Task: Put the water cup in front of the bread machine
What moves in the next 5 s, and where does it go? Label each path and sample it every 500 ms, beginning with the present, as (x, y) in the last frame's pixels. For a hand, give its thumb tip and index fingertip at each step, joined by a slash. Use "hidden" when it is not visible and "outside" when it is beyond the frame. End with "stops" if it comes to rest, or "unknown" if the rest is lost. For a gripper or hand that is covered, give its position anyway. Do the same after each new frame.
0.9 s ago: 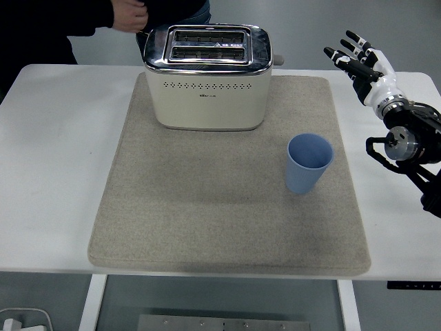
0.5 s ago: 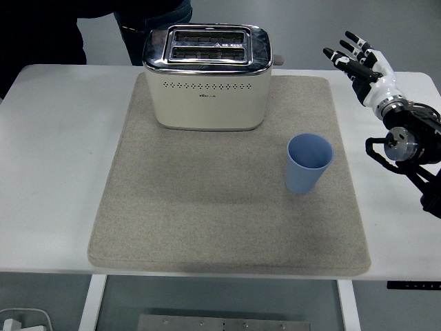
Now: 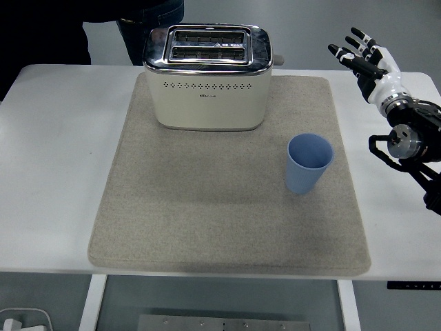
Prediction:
blue plastic cup: (308, 163) (308, 163) (308, 163) (308, 163) (308, 163) (308, 162) (305, 161) (300, 158) (292, 152) (250, 136) (206, 137)
five-fingered robot hand: (329, 46)/(352, 29) (348, 52)/(370, 31) (372, 76)/(392, 46) (380, 155)/(386, 108) (356, 186)/(358, 139) (323, 187)/(326, 140) (301, 183)/(310, 139) (288, 180)/(301, 139) (278, 173)/(292, 135) (234, 157)/(249, 122) (191, 157)/(206, 123)

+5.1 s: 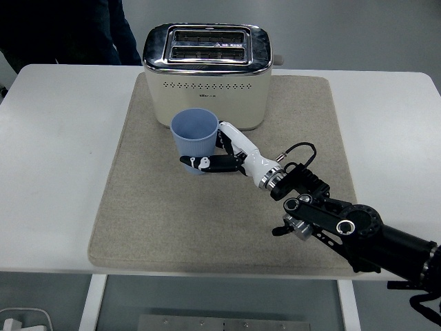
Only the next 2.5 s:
blue plastic cup: (195, 139) (200, 138) (207, 143) (212, 143) stops
five-fingered robot hand: (181, 159)/(195, 126) (186, 157)/(198, 121) (194, 155)/(202, 109) (216, 148)/(222, 100) (298, 114)/(310, 70) (367, 52)/(395, 26)

